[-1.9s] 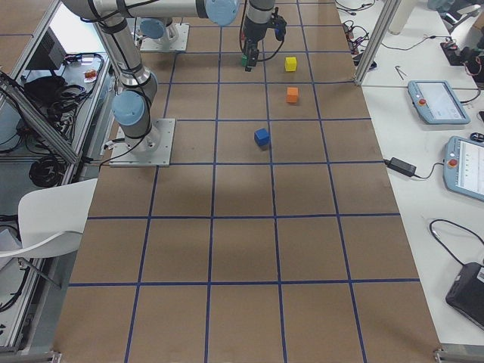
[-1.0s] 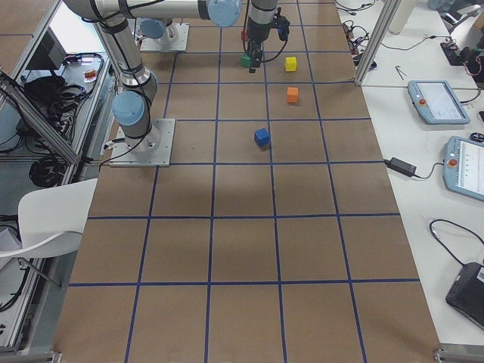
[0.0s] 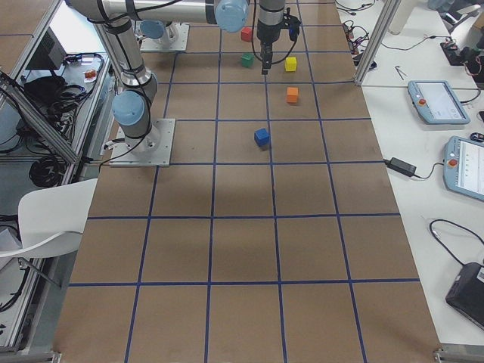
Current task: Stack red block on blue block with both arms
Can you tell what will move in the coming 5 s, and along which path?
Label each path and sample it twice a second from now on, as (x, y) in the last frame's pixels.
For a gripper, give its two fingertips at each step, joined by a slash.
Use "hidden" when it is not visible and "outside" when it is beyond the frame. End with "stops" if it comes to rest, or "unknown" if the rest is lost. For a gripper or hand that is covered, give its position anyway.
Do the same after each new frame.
robot's left gripper: outside outside outside outside outside outside (256, 0)/(257, 11) (248, 12)/(247, 22) (248, 14)/(246, 24) (248, 18)/(244, 27) (246, 22)/(241, 32)
robot's right gripper: (263, 57)/(265, 74) (270, 58)/(271, 74) (275, 60)/(276, 76) (271, 61)/(273, 77) (264, 50)/(266, 66) (264, 64)/(265, 80) (263, 63)/(264, 79) (261, 61)/(262, 77) (259, 55)/(258, 71) (250, 50)/(248, 66) (249, 52)/(248, 68)

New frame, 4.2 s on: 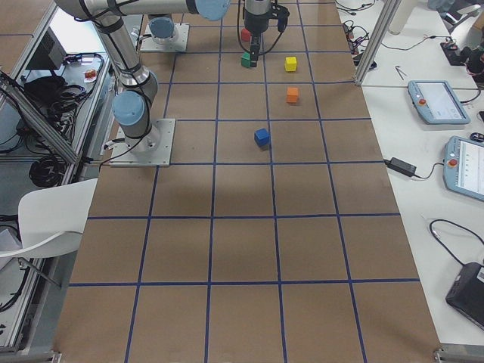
red block: (247, 34) hidden hidden hidden hidden hidden hidden hidden hidden (276, 56) (276, 64)
robot's left gripper: (248, 15)/(246, 25) (248, 20)/(243, 29) (246, 23)/(241, 32) (246, 26)/(241, 35) (247, 30)/(243, 37) (248, 28)/(245, 34) (261, 18)/(259, 24) (273, 8)/(273, 13) (274, 32)/(274, 37) (274, 52)/(275, 58) (276, 65)/(276, 71)
robot's right gripper: (255, 50)/(253, 66) (249, 51)/(248, 67) (249, 52)/(247, 68) (248, 52)/(247, 68) (248, 53)/(246, 69) (248, 54)/(247, 70) (248, 56)/(247, 72) (248, 58)/(247, 73) (248, 58)/(247, 74) (247, 63)/(246, 78) (247, 70)/(244, 85)

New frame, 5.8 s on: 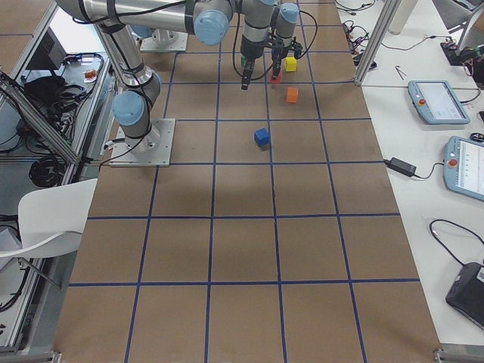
robot's left gripper: (273, 72)/(273, 79) (274, 68)/(274, 76) (275, 54)/(275, 65) (272, 25)/(272, 35) (261, 6)/(262, 16) outside/(260, 6) stops
robot's right gripper: (248, 73)/(244, 89) (250, 73)/(247, 89) (256, 73)/(253, 88) (270, 74)/(269, 89) (280, 66)/(283, 80) (281, 64)/(287, 76) (281, 68)/(287, 79) (276, 70)/(283, 81) (272, 68)/(279, 80) (269, 71)/(276, 83) (269, 72)/(274, 82)

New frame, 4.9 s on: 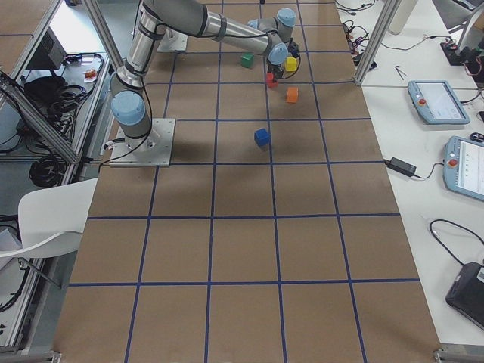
red block: (272, 79) (274, 81) (277, 84) (276, 98) (272, 118) (270, 124) (269, 129) (268, 129) (266, 129) stops
robot's right gripper: (269, 71)/(274, 83) (271, 74)/(275, 81) (276, 76)/(279, 83) (278, 88)/(279, 97) (271, 111)/(274, 121) (269, 124)/(272, 134) (268, 123)/(272, 133) (266, 122)/(271, 132) (264, 122)/(269, 132) (261, 123)/(266, 133) (262, 119)/(269, 134)

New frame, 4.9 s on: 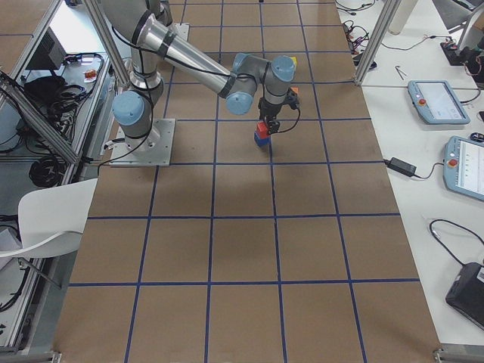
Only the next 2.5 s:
robot's right gripper: (262, 121)/(268, 134) (265, 108)/(272, 124) (262, 83)/(261, 100) (257, 60)/(253, 75) (257, 55)/(253, 70) (257, 56)/(253, 71)

